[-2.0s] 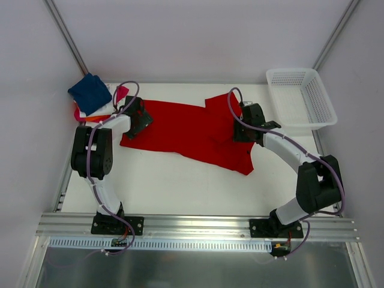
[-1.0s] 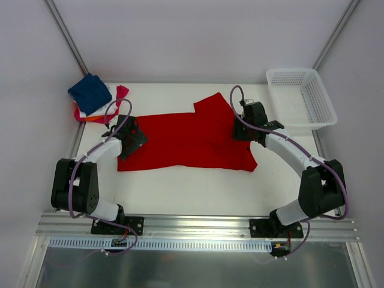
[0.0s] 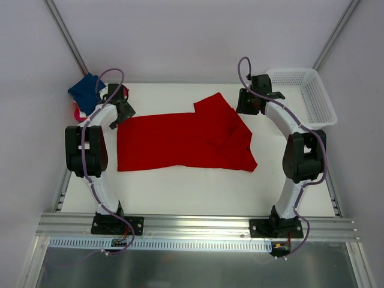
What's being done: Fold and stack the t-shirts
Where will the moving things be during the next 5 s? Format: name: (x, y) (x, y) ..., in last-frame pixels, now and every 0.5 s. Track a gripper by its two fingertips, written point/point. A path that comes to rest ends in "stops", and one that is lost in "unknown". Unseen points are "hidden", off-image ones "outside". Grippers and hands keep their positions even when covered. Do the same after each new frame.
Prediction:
robot's left gripper: (116, 125)/(129, 116) (115, 120)/(127, 112) (114, 118)/(125, 111) (116, 120)/(126, 113) (121, 120)/(124, 117) stops
robot's right gripper: (237, 112)/(244, 112) (236, 111)/(242, 111) (235, 111)/(242, 111) (236, 111)/(242, 111) (236, 111)/(242, 111) (231, 107)/(237, 108) (224, 99)/(231, 101) (227, 96)/(230, 101) (225, 92)/(227, 97) (216, 97)/(217, 102) (217, 99)/(220, 103)

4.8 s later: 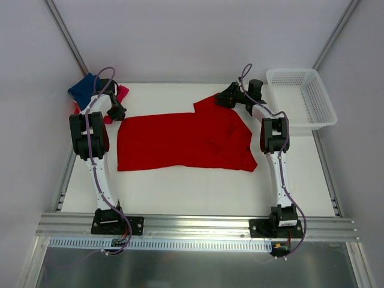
robot's right gripper: (214, 98)/(216, 102) (221, 98)/(225, 101) (218, 110)/(224, 110) (222, 107)/(229, 107) (223, 101)/(230, 100) (220, 93)/(228, 93) (222, 96)/(228, 98) (219, 97)/(224, 100) (222, 97)/(227, 100) (226, 94)/(232, 97) (226, 95)/(231, 99)

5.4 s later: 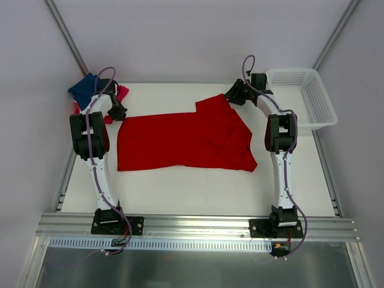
robot's right gripper: (223, 97)/(228, 101) (221, 98)/(226, 102) (222, 100)/(222, 100) (222, 104)/(222, 104) (222, 98)/(225, 100) (229, 93)/(232, 96) (223, 96)/(226, 100) (219, 103)/(219, 103) (221, 106)/(221, 106) (225, 101)/(225, 101) (228, 108)/(228, 108)

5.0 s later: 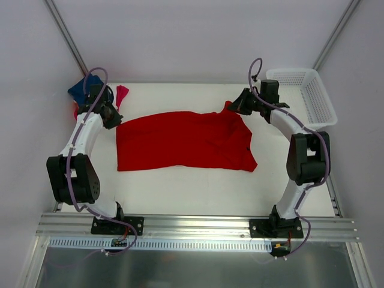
red t-shirt: (188, 140) (189, 144) (190, 149) (190, 151) (190, 152) stops
robot's left gripper: (119, 123)/(119, 123) (118, 131)/(119, 131) (118, 141)/(118, 141) (119, 152)/(120, 151) (116, 158)/(117, 158) (114, 165)/(115, 164) (116, 168)/(116, 168) (113, 172)/(120, 166) (110, 165)/(118, 157) (114, 157)/(122, 150) (128, 155)/(136, 150)
robot's right gripper: (228, 108)/(228, 108) (233, 117)/(233, 117) (237, 129)/(237, 129) (239, 146)/(239, 146) (246, 153)/(246, 153) (250, 156)/(250, 156) (249, 163)/(249, 163) (247, 163)/(252, 166) (249, 159)/(257, 164) (234, 147)/(242, 150) (225, 143)/(233, 146)

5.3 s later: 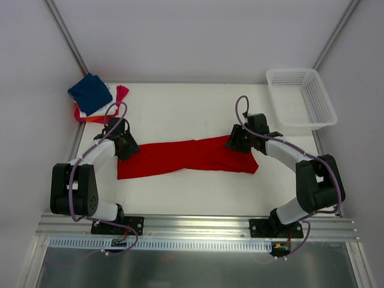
red t-shirt: (190, 155) (190, 155) (190, 155) (190, 155) (190, 155) (191, 154) (192, 154) (193, 153) (193, 153) (194, 151) (195, 149)
robot's left gripper: (130, 156)/(138, 151) (129, 155)/(137, 151) (128, 152)/(138, 148) (129, 156)/(138, 153) (130, 159)/(140, 155) (132, 157)/(142, 154) (135, 162)/(144, 159) (141, 165)/(150, 161) (142, 165)/(151, 161) (143, 168)/(153, 163) (149, 170)/(157, 165)
robot's right gripper: (225, 146)/(233, 149) (224, 148)/(234, 147) (229, 146)/(238, 143) (229, 151)/(239, 148) (226, 153)/(235, 152) (226, 153)/(236, 152) (227, 149)/(236, 148) (223, 138)/(232, 137) (223, 142)/(233, 140) (220, 136)/(229, 134) (214, 125)/(223, 122)

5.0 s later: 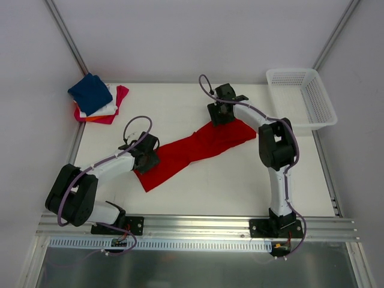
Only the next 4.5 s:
red t-shirt: (194, 149) (200, 145) (210, 145) (220, 150) (223, 154) (213, 156) stops
robot's left gripper: (149, 170)/(157, 165) (163, 170)/(170, 165) (186, 173)/(193, 167) (210, 187)/(216, 182) (221, 199)/(228, 195) (187, 194)/(207, 188) (178, 171)/(201, 168) (159, 178)/(181, 175) (159, 194)/(179, 190) (159, 198)/(174, 192)
robot's right gripper: (215, 126)/(224, 123) (215, 119)/(224, 116) (210, 116)/(219, 113) (204, 116)/(213, 113) (202, 114)/(213, 111) (205, 114)/(215, 111) (211, 108)/(223, 105) (224, 137)/(237, 134) (226, 167)/(240, 163) (230, 172)/(245, 169)

